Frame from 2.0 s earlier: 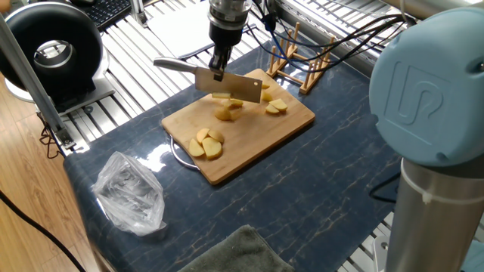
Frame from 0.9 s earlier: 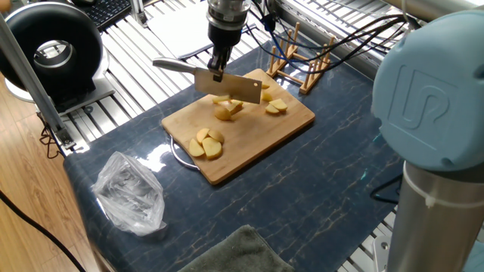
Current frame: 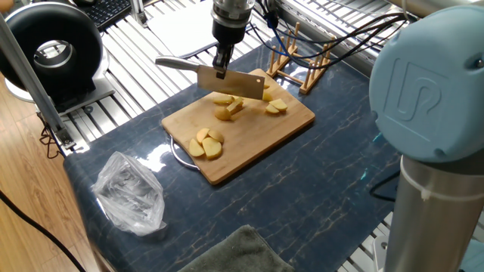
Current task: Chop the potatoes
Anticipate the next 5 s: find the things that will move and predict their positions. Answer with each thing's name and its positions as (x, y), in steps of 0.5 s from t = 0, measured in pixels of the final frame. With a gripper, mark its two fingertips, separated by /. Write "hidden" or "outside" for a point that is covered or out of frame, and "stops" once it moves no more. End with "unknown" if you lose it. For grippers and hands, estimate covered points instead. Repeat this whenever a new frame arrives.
steel cleaver: (221, 79) (221, 80) (220, 83) (217, 85) (214, 84) (215, 77) (215, 75) (211, 74) (205, 73) (191, 72) (183, 72)
gripper: (220, 78)/(220, 77) (220, 79)/(220, 79) (219, 81)/(219, 81) (216, 84)/(216, 84) (213, 82)/(214, 82) (215, 75)/(215, 75) (216, 72)/(216, 72) (215, 71)/(215, 71) (205, 71)/(205, 71) (189, 71)/(189, 70) (182, 70)/(182, 70)

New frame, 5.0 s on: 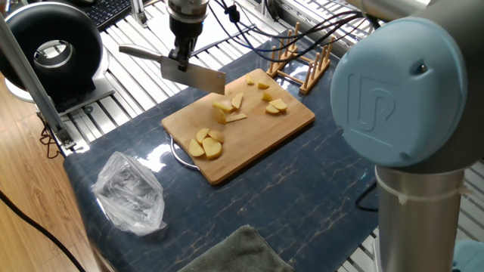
steel cleaver: (183, 72) (186, 74) (189, 77) (192, 78) (195, 80) (201, 82) (207, 84) (212, 85) (217, 85) (221, 83) (224, 76)
potato wedge: (237, 101) (237, 101) (237, 101) (238, 101) (240, 101) hidden hidden hidden hidden hidden (248, 100)
gripper: (183, 70)/(183, 70) (185, 72)/(185, 71) (188, 74)/(188, 74) (192, 77)/(192, 77) (195, 78)/(195, 78) (198, 80)/(199, 79) (205, 81)/(205, 81) (212, 83)/(212, 83) (216, 84)/(217, 84) (219, 83)/(219, 83) (222, 73)/(223, 73)

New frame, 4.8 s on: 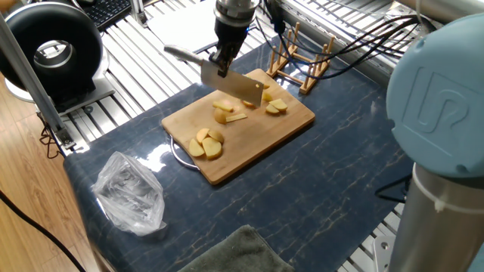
steel cleaver: (223, 79) (225, 71) (231, 72) (238, 73) (241, 78) (243, 80) stops
gripper: (221, 76)/(221, 76) (224, 68)/(224, 68) (228, 69)/(228, 69) (236, 69)/(236, 69) (239, 74)/(239, 74) (241, 77)/(242, 76) stops

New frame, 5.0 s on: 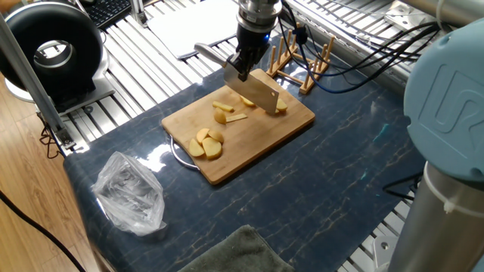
steel cleaver: (244, 82) (243, 83) (242, 84) (241, 85) (241, 86) (241, 85) (242, 82) (243, 80) (239, 80) (232, 82) (226, 84)
potato wedge: (248, 100) (248, 100) (248, 100) (248, 100) (248, 100) (248, 100) (248, 100) (249, 100) (245, 100) (240, 99) (234, 99)
gripper: (242, 79)/(242, 79) (241, 81)/(241, 80) (240, 81)/(241, 81) (239, 82)/(239, 81) (237, 82)/(238, 82) (240, 81)/(240, 81) (240, 78)/(240, 78) (241, 76)/(241, 76) (237, 78)/(237, 78) (228, 82)/(229, 82) (224, 82)/(224, 82)

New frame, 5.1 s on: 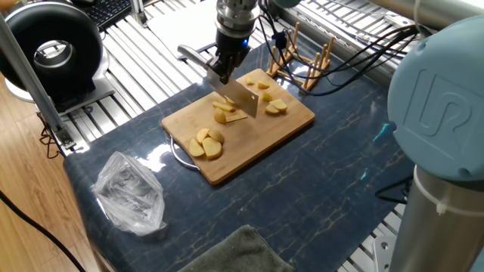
steel cleaver: (225, 85) (226, 82) (229, 78) (234, 72) (237, 71) (236, 74) (232, 79) (230, 82) (231, 82) (233, 80) (235, 79)
gripper: (223, 82)/(224, 82) (225, 78)/(226, 78) (227, 76)/(228, 75) (234, 70)/(234, 70) (236, 68)/(237, 68) (234, 72)/(234, 72) (230, 78)/(230, 77) (229, 81)/(229, 81) (231, 80)/(231, 79) stops

